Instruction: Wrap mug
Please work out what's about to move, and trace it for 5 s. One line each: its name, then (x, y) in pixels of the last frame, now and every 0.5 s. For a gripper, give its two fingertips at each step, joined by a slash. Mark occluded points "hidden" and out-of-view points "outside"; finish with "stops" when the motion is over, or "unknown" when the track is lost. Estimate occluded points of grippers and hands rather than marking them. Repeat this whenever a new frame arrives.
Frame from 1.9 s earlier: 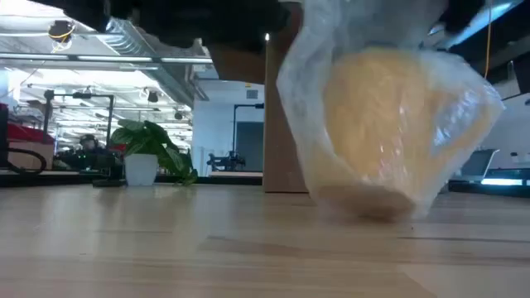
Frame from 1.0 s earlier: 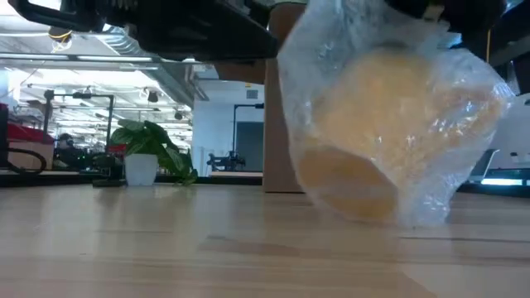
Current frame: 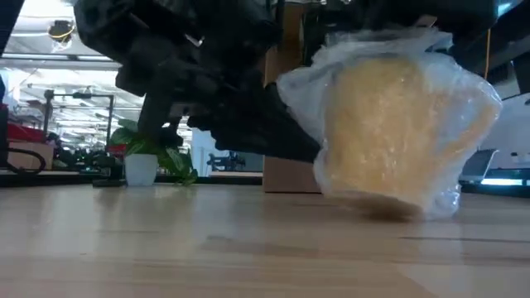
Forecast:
yellow mug: (393, 136) (395, 138) (396, 140) (394, 143) (391, 146) (388, 149) stops
clear bubble wrap: (391, 121) (387, 122) (383, 122) (380, 124) (377, 126) (374, 129) (373, 128) (373, 127) (372, 127) (370, 127) (375, 133)
left gripper: (318, 162)/(324, 150) (289, 134)/(295, 124) (261, 106)/(266, 98) (278, 84)/(282, 76) (306, 63)/(310, 56) (334, 42)/(337, 36) (330, 53)/(332, 46) (320, 66)/(322, 58) (313, 68)/(316, 60) (307, 71)/(310, 62) (303, 77)/(307, 69)
right gripper: (382, 83)/(397, 83) (384, 88)/(399, 88) (386, 94)/(400, 94) (386, 96)/(400, 96) (386, 98)/(399, 98) (385, 99)/(398, 99) (384, 99)/(397, 99) (381, 93)/(394, 93) (376, 78)/(388, 78) (371, 63)/(383, 63) (383, 91)/(395, 91)

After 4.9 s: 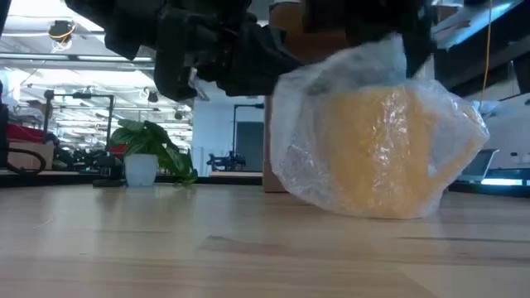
left gripper: (304, 75)/(307, 67) (301, 85)/(304, 76) (287, 84)/(290, 74) (246, 72)/(250, 62) (237, 102)/(242, 92) (239, 104)/(244, 94) (237, 105)/(242, 97) (238, 109)/(244, 99) (244, 103)/(250, 92) (245, 95)/(250, 84) (251, 78)/(256, 68)
right gripper: (386, 85)/(397, 85) (373, 112)/(384, 112) (369, 103)/(381, 103) (373, 89)/(385, 89) (354, 60)/(366, 60) (364, 100)/(376, 100) (364, 79)/(376, 79) (376, 79)/(388, 79) (374, 97)/(386, 97) (368, 73)/(380, 73) (389, 80)/(401, 80)

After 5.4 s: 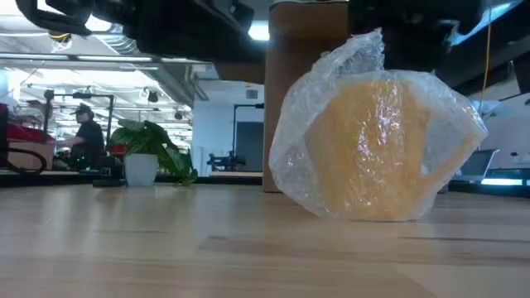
clear bubble wrap: (376, 133) (376, 133) (379, 130) (379, 138) (377, 143) (375, 139) (375, 138) (376, 146) (375, 135) (375, 132) (378, 141)
left gripper: (260, 64)/(264, 54) (271, 90)/(277, 79) (288, 88)/(294, 79) (295, 103)/(302, 94) (294, 114)/(301, 104) (289, 121)/(297, 109) (287, 127)/(295, 115) (290, 123)/(298, 111) stops
right gripper: (392, 91)/(403, 91) (387, 82)/(398, 82) (383, 66)/(394, 66) (378, 91)/(390, 91) (375, 100)/(386, 100) (369, 77)/(381, 77) (366, 74)/(377, 74) (371, 109)/(383, 109) (363, 68)/(374, 68) (367, 55)/(378, 55) (373, 90)/(384, 90)

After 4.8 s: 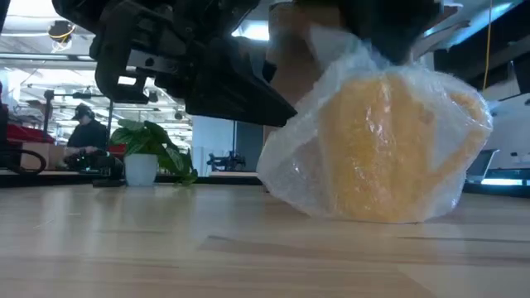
clear bubble wrap: (376, 137) (381, 145) (385, 142) (384, 138) (384, 139) (387, 145) stops
right gripper: (380, 73)/(392, 73) (368, 105)/(380, 105) (380, 88)/(392, 88) (376, 66)/(388, 66) (369, 71)/(381, 71) (364, 109)/(376, 109) (362, 112)/(373, 112) (361, 94)/(372, 94) (356, 56)/(367, 55) (422, 80)/(433, 82) (439, 88)/(450, 91)

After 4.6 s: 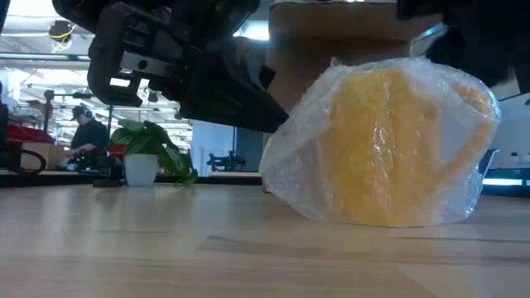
yellow mug: (397, 147) (397, 147) (395, 146) (394, 145) (397, 144) (417, 144) (442, 147) (441, 147) (439, 147) (442, 149) (448, 152)
clear bubble wrap: (383, 143) (384, 143) (385, 142) (387, 141) (390, 141) (407, 141) (433, 145) (430, 144) (427, 144) (428, 146) (431, 148)
left gripper: (282, 131)/(290, 117) (285, 127)/(293, 112) (286, 124)/(295, 109) (288, 122)/(297, 107) (294, 116)/(302, 101) (329, 125)/(338, 111) (372, 149)/(383, 136) (359, 163)/(373, 151) (347, 177)/(362, 165) stops
right gripper: (439, 89)/(450, 91) (439, 88)/(450, 91) (428, 78)/(440, 80) (406, 66)/(418, 68) (394, 79)/(406, 81) (394, 97)/(405, 99) (398, 103)/(410, 105) stops

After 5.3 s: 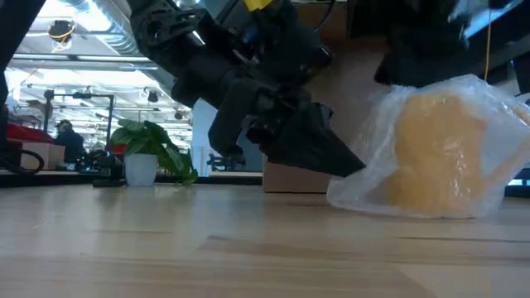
yellow mug: (451, 154) (446, 154) (446, 154) (453, 154) (453, 154) (453, 154) (452, 154) (452, 154) (452, 154) (451, 154) (439, 153)
left gripper: (349, 177)/(366, 166) (320, 155)/(327, 142) (145, 147)/(159, 144) (128, 184)/(142, 182) (152, 158)/(162, 154) (157, 133)/(166, 128) (156, 113)/(163, 107) (155, 94)/(161, 87) (158, 98)/(163, 90) stops
right gripper: (401, 103)/(412, 105) (407, 123)/(418, 124) (410, 123)/(422, 124) (412, 111)/(423, 112) (418, 111)/(430, 112) (419, 111)/(430, 111) (408, 97)/(420, 98) (397, 84)/(409, 84) (406, 98)/(418, 99) (413, 116)/(424, 116) (392, 87)/(403, 88)

